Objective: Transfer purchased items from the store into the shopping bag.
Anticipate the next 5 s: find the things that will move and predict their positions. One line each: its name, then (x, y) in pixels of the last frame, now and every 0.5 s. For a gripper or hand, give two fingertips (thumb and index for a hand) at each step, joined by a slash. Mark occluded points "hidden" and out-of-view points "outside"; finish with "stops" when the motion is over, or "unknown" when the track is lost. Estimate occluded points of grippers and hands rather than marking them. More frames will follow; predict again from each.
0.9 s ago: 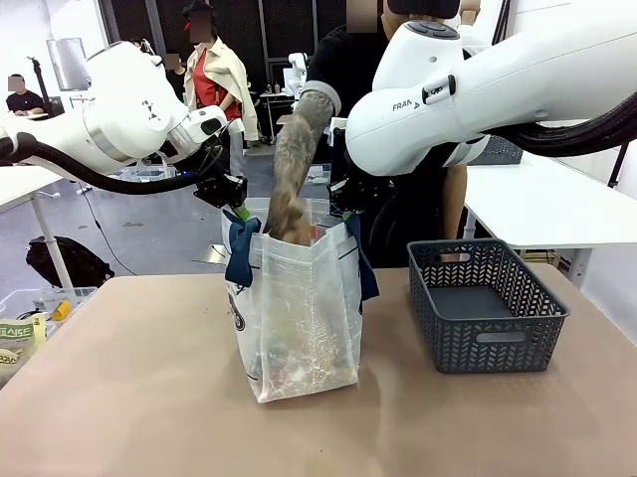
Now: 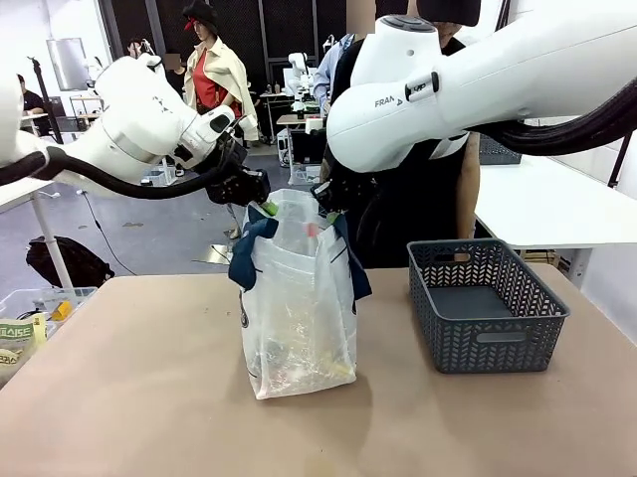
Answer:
translucent white shopping bag with blue handles: (298, 296) (292, 297) (288, 299) stops
dark gray plastic basket: (484, 305) (484, 305) (485, 297) (493, 248) (511, 183) (538, 174) (562, 191) stops
hand on the left: outside outside (424, 255)/(412, 283) (431, 222)/(432, 246) (472, 174)/(484, 186) (519, 165)/(532, 179) (552, 181)/(565, 196) (559, 178)/(570, 192) (517, 202)/(517, 214) (440, 236)/(432, 244) (422, 244)/(416, 252)
hand on the right: (457, 256)/(463, 270) (487, 250)/(506, 268) (504, 245)/(526, 258) (494, 213)/(509, 212) outside outside outside outside (522, 154)/(532, 162) outside outside
robot's left gripper: (275, 214)/(275, 214) (289, 212)/(281, 217) (296, 208)/(286, 217) (300, 204)/(292, 215) (300, 202)/(294, 214) (298, 205)/(291, 216) (299, 210)/(293, 221) (300, 210)/(293, 222) (298, 217)/(297, 219) stops
robot's right gripper: (332, 221)/(331, 221) (322, 218)/(321, 218) (312, 220)/(312, 220) (304, 223)/(304, 223) (295, 227)/(294, 227) (288, 228)/(288, 228) (282, 229)/(282, 229) (282, 231)/(281, 231) (281, 232)/(281, 232) (280, 231)/(280, 231) (283, 226)/(274, 232)

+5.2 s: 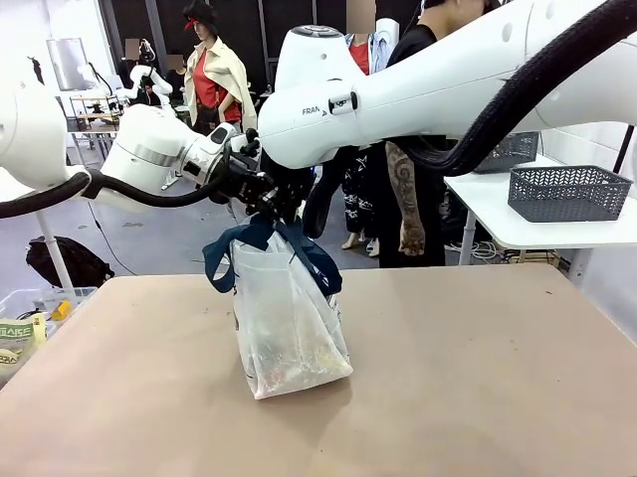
translucent white shopping bag with blue handles: (289, 303) (287, 301) (286, 299) (286, 298) (289, 298) (274, 284) (200, 269) (123, 270) (76, 276) (63, 298) (67, 298)
hand on the left: (424, 246)/(418, 254) (424, 256)/(417, 264) (424, 265)/(416, 274) (419, 265)/(412, 274) (408, 250)/(403, 261) (405, 249)/(400, 260) (420, 248)/(416, 259) (448, 254)/(442, 265) (458, 258)/(452, 269) (461, 261)/(455, 272) (462, 262)/(456, 273)
robot's left gripper: (297, 216)/(297, 217) (299, 215)/(298, 215) (298, 215)/(298, 216) (300, 217)/(300, 218) (300, 220)/(300, 221) (287, 206)/(287, 207) (219, 186)/(219, 186) (135, 182)/(135, 183) (81, 184)/(80, 184) (75, 206)/(73, 207) (92, 162)/(74, 175)
robot's right gripper: (287, 221)/(272, 231) (308, 205)/(276, 222) (342, 170)/(300, 181) (525, 149)/(469, 142) (618, 221)/(561, 196) (615, 203)/(557, 179) stops

